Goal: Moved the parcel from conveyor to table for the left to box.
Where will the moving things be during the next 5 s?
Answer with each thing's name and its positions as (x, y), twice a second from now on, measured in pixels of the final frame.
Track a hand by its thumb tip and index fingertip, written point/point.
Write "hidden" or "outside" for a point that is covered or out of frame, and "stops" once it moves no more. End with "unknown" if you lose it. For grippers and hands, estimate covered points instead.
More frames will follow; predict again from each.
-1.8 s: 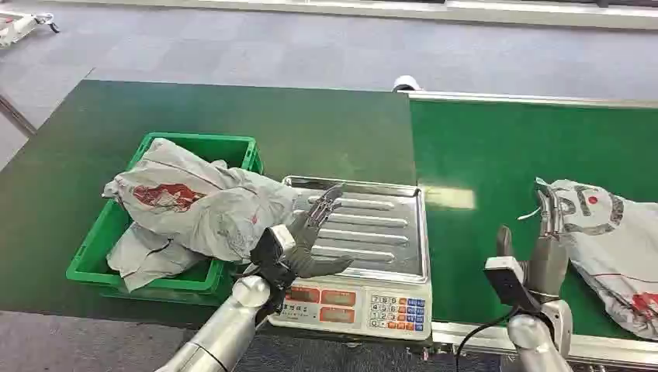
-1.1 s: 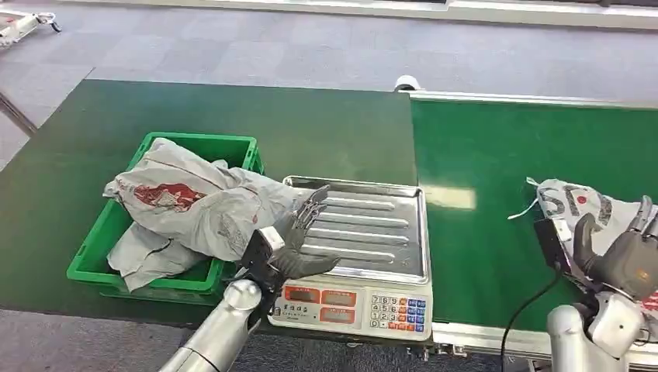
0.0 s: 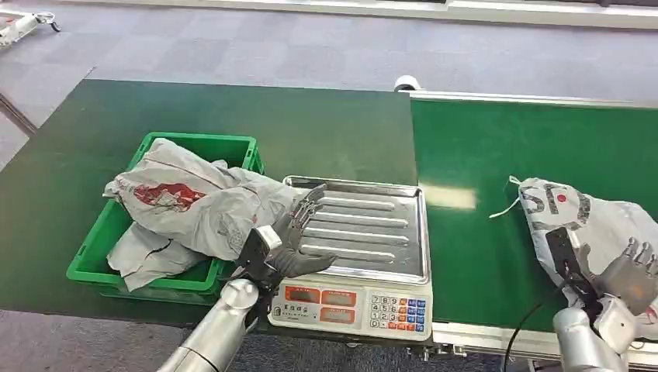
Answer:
grey plastic parcel with SF logo: (595, 255) (589, 255) (583, 255) (574, 255) (565, 253) (552, 240) (544, 215) (519, 203) (443, 202) (366, 202) (354, 203)
left robot hand: (335, 257)/(325, 185) (335, 256)/(324, 185) (335, 256)/(323, 185) (334, 256)/(323, 184) (334, 256)/(323, 184) (334, 254)/(323, 183) (333, 250)/(321, 181) (313, 237)/(286, 172) (266, 207)/(203, 150) (218, 178)/(120, 129) (215, 172)/(115, 125)
right robot hand: (584, 245)/(633, 239) (578, 265)/(622, 254) (571, 278)/(609, 264) (564, 279)/(593, 267) (555, 275)/(576, 266) (549, 258)/(567, 248) (553, 234)/(572, 223) (531, 226)/(548, 213) (459, 221)/(465, 206) (387, 216)/(383, 199) (382, 210)/(387, 174)

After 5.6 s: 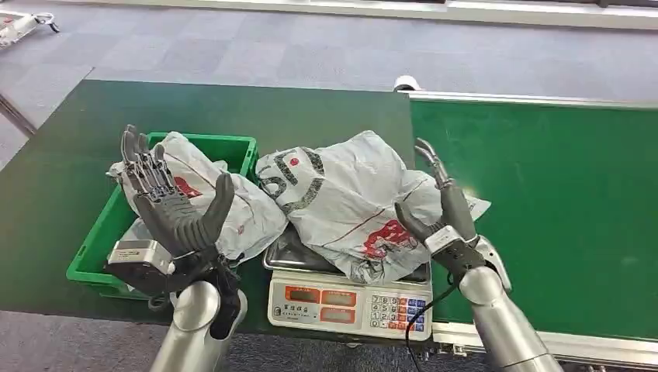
grey plastic parcel with SF logo: (359, 207) (359, 207) (359, 207) (359, 207) (351, 203) (341, 198) (334, 175) (212, 137) (118, 136) (169, 183) (164, 187)
left robot hand: (225, 174)/(131, 126) (269, 191)/(203, 130) (332, 211)/(288, 137) (355, 222)/(399, 172) (363, 228)/(387, 198) (357, 230)/(371, 210) (341, 203)/(331, 182) (252, 197)/(181, 178) (188, 202)/(103, 187) (225, 191)/(201, 175) (220, 200)/(189, 175)
right robot hand: (397, 203)/(418, 140) (512, 210)/(580, 177) (499, 226)/(548, 195) (484, 225)/(527, 193) (484, 230)/(526, 199) (483, 233)/(526, 202) (484, 234)/(528, 203) (489, 236)/(534, 208) (492, 238)/(536, 209) (488, 236)/(531, 204) (486, 236)/(528, 203)

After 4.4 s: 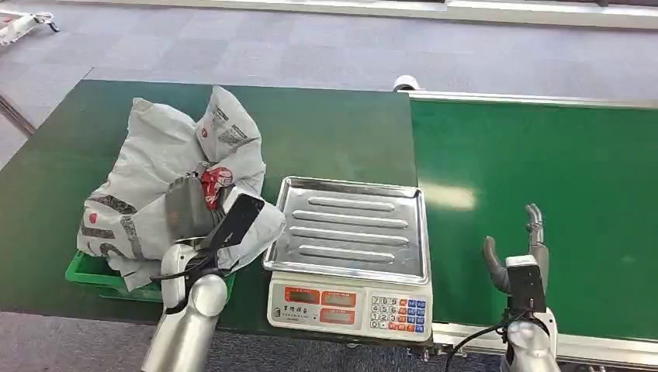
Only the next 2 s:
left robot hand: (225, 189)/(202, 174) (222, 200)/(198, 182) (213, 200)/(153, 148) (196, 175)/(98, 135) (209, 175)/(116, 132)

